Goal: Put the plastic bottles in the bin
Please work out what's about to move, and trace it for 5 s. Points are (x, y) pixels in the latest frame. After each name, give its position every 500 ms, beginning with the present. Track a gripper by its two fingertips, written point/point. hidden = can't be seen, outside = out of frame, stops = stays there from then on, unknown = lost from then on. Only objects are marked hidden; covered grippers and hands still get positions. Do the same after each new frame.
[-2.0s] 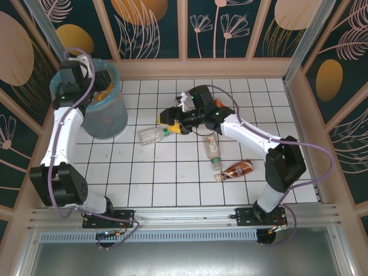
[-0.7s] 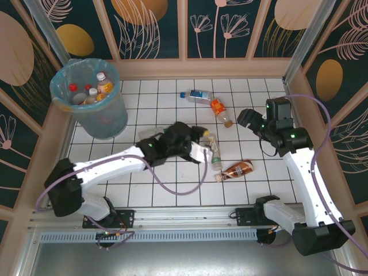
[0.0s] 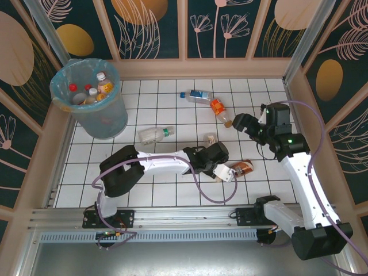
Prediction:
beige-label bottle with white cap: (213, 152) (214, 150) (215, 145) (215, 141) (197, 111) (136, 62) (89, 53) (91, 64) (94, 76) (96, 82) hidden
robot's left gripper: (224, 156)/(217, 169) (224, 155)/(215, 169) (220, 158)/(211, 170) (219, 156)/(214, 162) (221, 124)/(219, 132) (132, 48)/(142, 52) (59, 44)/(69, 42) (76, 62)/(76, 62) (80, 61)/(80, 61) (77, 41)/(87, 41) (177, 90)/(185, 99)
robot's right gripper: (236, 121)/(250, 130) (233, 120)/(247, 129) (233, 120)/(246, 129) (232, 119)/(245, 128) (230, 109)/(242, 118) (166, 63)/(181, 64) (113, 85)/(127, 83) (111, 105)/(125, 102) (112, 107)/(126, 104) (140, 99)/(155, 96) (210, 128)/(227, 130)

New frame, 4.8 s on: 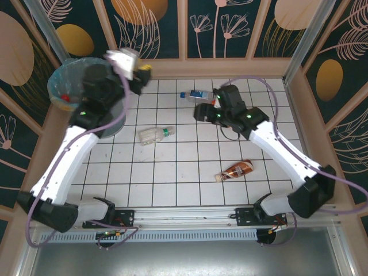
clear bottle with green neck band: (155, 135) hidden (155, 135) (156, 136) (155, 136) (154, 137) (138, 124) (112, 102) (85, 81) (79, 77) (82, 83)
robot's left gripper: (139, 60)/(149, 64) (182, 126)/(188, 137) (172, 115)/(181, 124) (173, 122)/(179, 131) (169, 126)/(174, 133) (167, 128)/(172, 136) (166, 124)/(170, 129) (150, 61)/(158, 66) (57, 37)/(68, 36) (57, 55)/(72, 54) (61, 58)/(75, 57)
robot's right gripper: (196, 112)/(212, 114) (215, 141)/(233, 139) (211, 145)/(228, 143) (200, 147)/(215, 148) (198, 145)/(213, 146) (198, 145)/(213, 146) (195, 143)/(209, 144) (163, 101)/(177, 99) (113, 101)/(127, 94) (110, 120)/(123, 112) (112, 121)/(125, 114)

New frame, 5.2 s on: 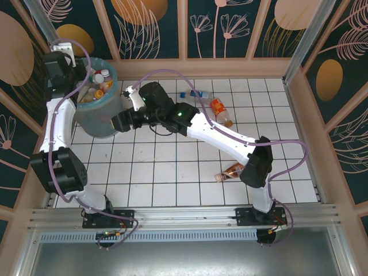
beige-label bottle with white cap: (96, 82) (97, 90) stops
clear bottle with green neck band: (82, 85) (79, 88) (78, 91) stops
brown-label bottle: (236, 171) (236, 171) (236, 171) (236, 171) (236, 171) (236, 171) (235, 169) (236, 169) (235, 167) (234, 163) (232, 153)
robot's left gripper: (70, 62)/(77, 62) (72, 74)/(78, 73) (58, 55)/(73, 52) (149, 83)/(163, 90) (194, 157)/(200, 170) (208, 168)/(212, 182) (220, 171)/(220, 185) (220, 174)/(220, 182) (220, 169)/(222, 183) (221, 171)/(222, 178) (219, 165)/(221, 172)
robot's right gripper: (113, 122)/(127, 114) (116, 121)/(129, 115) (129, 114)/(144, 108) (211, 119)/(227, 124) (242, 155)/(254, 167) (242, 157)/(252, 168) (240, 158)/(250, 169) (239, 157)/(249, 168) (238, 159)/(246, 168) (237, 158)/(243, 166) (235, 153)/(245, 165)

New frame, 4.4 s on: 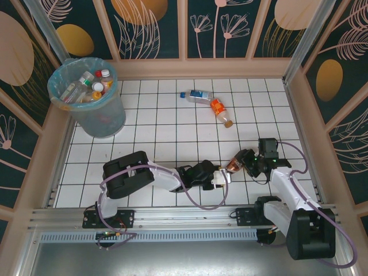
brown-label bottle: (234, 166) (232, 155) (230, 144) (206, 125) (147, 95) (89, 64) (65, 57) (67, 65) (67, 74) (67, 77) (67, 79)
robot's left gripper: (222, 171)/(223, 180) (220, 167)/(221, 174) (218, 160)/(220, 166) (204, 136)/(208, 141) (145, 83)/(153, 85) (84, 70)/(91, 69) (68, 74)/(74, 71) (67, 80)/(73, 77) (69, 88)/(73, 86) (64, 91)/(75, 85) (49, 78)/(58, 73)
robot's right gripper: (236, 158)/(243, 166) (235, 156)/(244, 168) (239, 135)/(249, 147) (251, 102)/(260, 114) (237, 102)/(247, 113) (227, 100)/(237, 109) (223, 103)/(233, 112) (220, 107)/(229, 116) (219, 108)/(229, 116) (213, 111)/(222, 119) (209, 112)/(219, 120)

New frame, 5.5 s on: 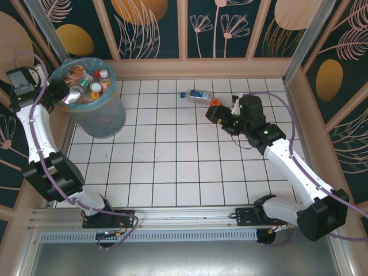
orange-label bottle: (221, 112) (221, 112) (221, 112) (221, 112) (219, 107) (206, 102) (187, 107) (184, 108) (159, 90) (97, 46) (87, 63)
robot's left gripper: (60, 90)/(65, 87) (48, 75)/(55, 71) (89, 66)/(100, 64) (142, 95)/(152, 95) (141, 91)/(152, 91) (154, 76)/(167, 76) (171, 90)/(179, 95) (176, 94)/(181, 97) (163, 79)/(170, 81) (67, 29)/(82, 27) (79, 57)/(91, 56)
robot's right gripper: (207, 113)/(218, 121) (208, 110)/(220, 117) (215, 107)/(232, 110) (216, 109)/(232, 109) (216, 111)/(226, 110) (196, 103)/(204, 99) (183, 111)/(188, 104) (180, 115)/(183, 107) (182, 107)/(192, 97) (191, 100)/(205, 91) (194, 101)/(208, 94)

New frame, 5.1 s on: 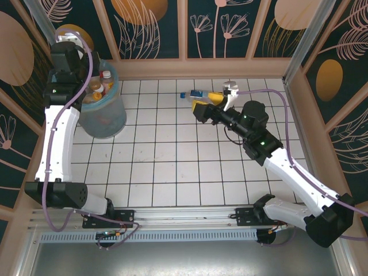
orange-label bottle: (87, 69) (95, 82) (92, 88) (92, 90) (98, 89) (96, 91) (91, 94) (86, 95) hidden hidden hidden
robot's left gripper: (78, 57)/(90, 55) (92, 78)/(102, 76) (79, 75)/(89, 72) (77, 80)/(88, 76) (52, 48)/(71, 42) (95, 84)/(99, 82) (92, 78)/(97, 76) (86, 62)/(92, 61) (97, 78)/(106, 76) (122, 84)/(131, 83) (121, 81)/(131, 81)
robot's right gripper: (194, 102)/(208, 95) (192, 103)/(206, 97) (191, 103)/(205, 99) (191, 103)/(205, 99) (191, 103)/(204, 100) (191, 103)/(203, 100) (187, 103)/(200, 101) (185, 87)/(199, 89) (189, 93)/(204, 90) (192, 100)/(206, 92) (197, 105)/(205, 100)

